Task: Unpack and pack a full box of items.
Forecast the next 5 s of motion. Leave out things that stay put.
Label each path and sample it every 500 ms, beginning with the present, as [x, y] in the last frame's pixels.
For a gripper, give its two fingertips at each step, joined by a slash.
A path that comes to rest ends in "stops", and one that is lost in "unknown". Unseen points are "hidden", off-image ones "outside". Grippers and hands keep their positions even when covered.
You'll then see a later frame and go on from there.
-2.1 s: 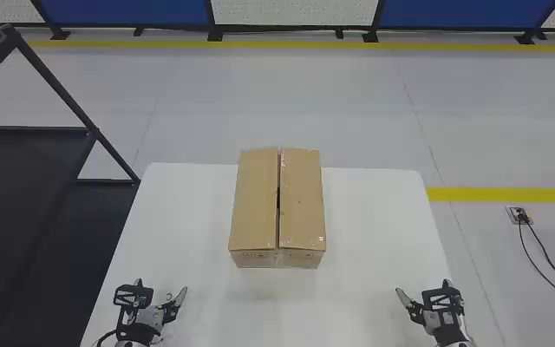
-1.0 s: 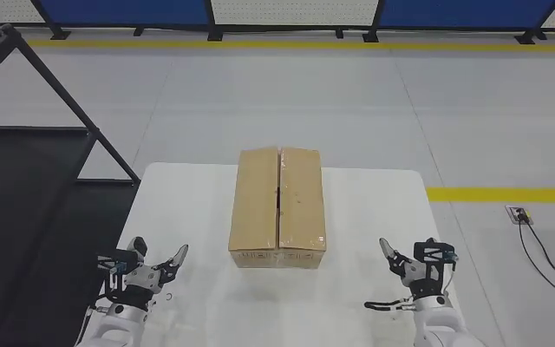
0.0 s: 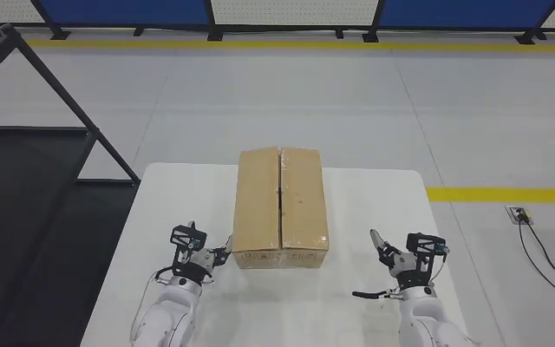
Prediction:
cardboard box: [280, 209] [294, 214] [302, 217] [302, 217] [302, 217] [301, 217] [299, 215] [296, 212] stops
clear tape strip: [280, 152] [277, 156] [277, 160] [277, 160] [277, 160] [276, 159] [271, 159] [263, 159] [258, 159] stops
robot's left gripper: [189, 223]/[238, 238] [222, 232]/[269, 259] [244, 238]/[289, 272] [217, 231]/[265, 255] [181, 199]/[231, 203] [160, 184]/[212, 183] [154, 198]/[204, 193] [157, 212]/[203, 206] [164, 212]/[209, 207] [162, 202]/[208, 197] [178, 169]/[223, 176]
robot's right gripper: [370, 231]/[420, 238] [370, 238]/[424, 236] [385, 236]/[442, 235] [383, 234]/[440, 233] [370, 252]/[426, 239] [359, 254]/[411, 243] [364, 234]/[413, 233] [355, 218]/[402, 218] [346, 214]/[393, 214] [354, 212]/[400, 214] [375, 245]/[428, 244]

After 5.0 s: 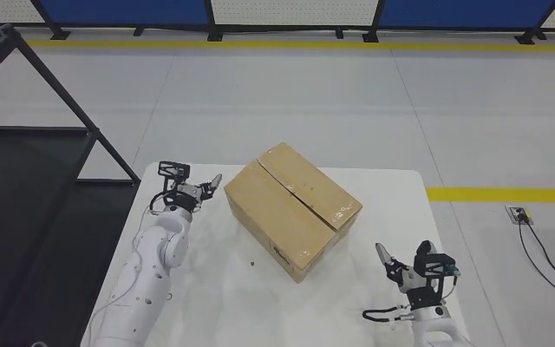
cardboard box: [292, 210] [298, 213] [304, 219] [307, 224] [308, 226] [310, 227] [312, 228] [313, 229] [308, 228] stops
clear tape strip: [257, 159] [260, 163] [260, 171] [259, 177] [258, 180] [257, 182] [256, 184] [256, 185] [253, 184] [252, 181] [252, 178]
robot's left gripper: [178, 169]/[223, 176] [199, 173]/[239, 189] [205, 186]/[245, 206] [209, 204]/[248, 228] [200, 203]/[242, 223] [215, 214]/[253, 240] [223, 223]/[259, 255] [191, 212]/[234, 228] [183, 202]/[228, 213] [204, 180]/[245, 201] [214, 166]/[253, 190]
robot's right gripper: [375, 245]/[428, 244] [377, 252]/[432, 252] [380, 249]/[427, 240] [377, 253]/[419, 237] [379, 252]/[409, 239] [377, 237]/[398, 233] [368, 221]/[386, 221] [361, 221]/[379, 220] [350, 219]/[369, 217] [381, 222]/[399, 222] [399, 233]/[416, 235]

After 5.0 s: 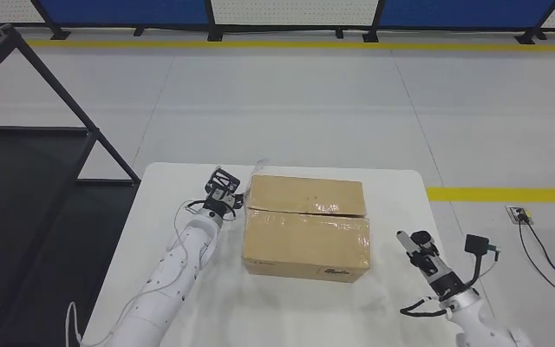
clear tape strip: [252, 178] [231, 185] [224, 190] [221, 194] [218, 200] [215, 207] [205, 213] [201, 216] stops
robot's left gripper: [214, 166]/[253, 190] [182, 170]/[230, 180] [182, 201]/[228, 212] [193, 186]/[236, 202] [168, 178]/[217, 185] [138, 200]/[192, 198] [107, 225]/[163, 215] [105, 233]/[161, 220] [83, 241]/[139, 224] [66, 250]/[121, 226] [64, 234]/[122, 210]
robot's right gripper: [399, 233]/[416, 235] [394, 228]/[413, 230] [385, 223]/[404, 223] [385, 223]/[404, 222] [393, 228]/[411, 228] [378, 222]/[396, 219] [369, 218]/[388, 213] [368, 217]/[387, 212] [371, 219]/[389, 214] [370, 220]/[388, 214] [371, 215]/[394, 205]

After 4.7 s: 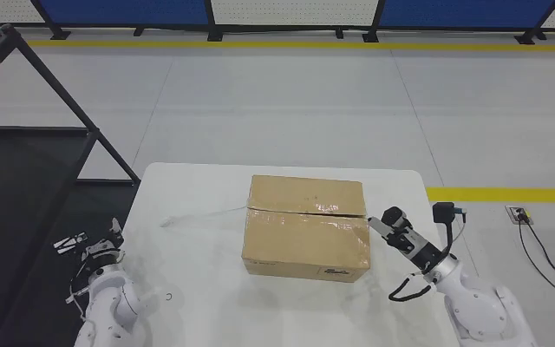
robot's left gripper: [62, 245]/[117, 218] [68, 235]/[124, 211] [127, 220]/[172, 214] [141, 216]/[186, 219] [177, 223]/[218, 248] [204, 242]/[239, 276] [213, 242]/[249, 274] stops
robot's right gripper: [369, 220]/[388, 212] [371, 215]/[394, 206] [371, 224]/[376, 219] [391, 246]/[369, 229] [381, 310]/[363, 277] [373, 312]/[361, 285] [393, 272]/[372, 255] [391, 226]/[373, 234] [375, 201]/[359, 227] [376, 164]/[355, 192] [373, 154]/[357, 181]

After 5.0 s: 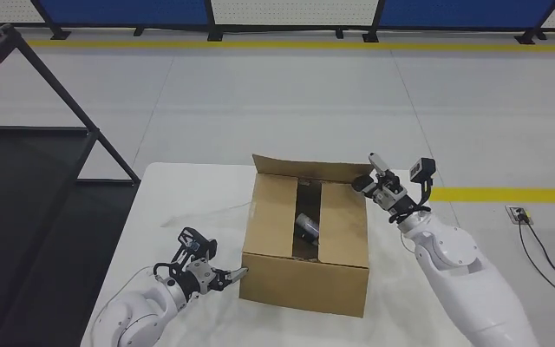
robot's left gripper: [212, 242]/[248, 271] [212, 242]/[248, 271] [212, 242]/[248, 271] [212, 242]/[248, 271] [209, 240]/[245, 268] [177, 234]/[213, 254] [151, 238]/[188, 245] [157, 238]/[192, 246] [155, 237]/[189, 245] [150, 231]/[185, 239] [145, 226]/[181, 240]
robot's right gripper: [373, 154]/[357, 181] [363, 128]/[347, 161] [339, 133]/[338, 171] [333, 133]/[338, 171] [320, 135]/[317, 173] [304, 165]/[313, 199] [285, 172]/[293, 205] [276, 155]/[277, 191] [258, 137]/[255, 179] [251, 139]/[249, 180] [224, 145]/[230, 189]

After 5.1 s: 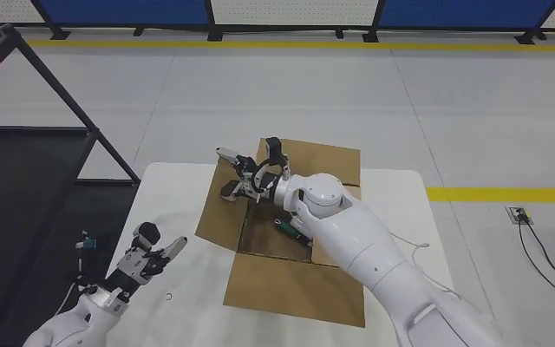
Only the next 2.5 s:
robot's left gripper: [150, 225]/[186, 240] [170, 217]/[211, 224] [165, 226]/[206, 228] [161, 230]/[203, 231] [153, 227]/[196, 229] [129, 214]/[173, 220]
robot's right gripper: [220, 147]/[226, 191] [216, 150]/[219, 192] [243, 135]/[233, 175] [247, 135]/[238, 176] [248, 138]/[239, 179] [246, 143]/[241, 184]

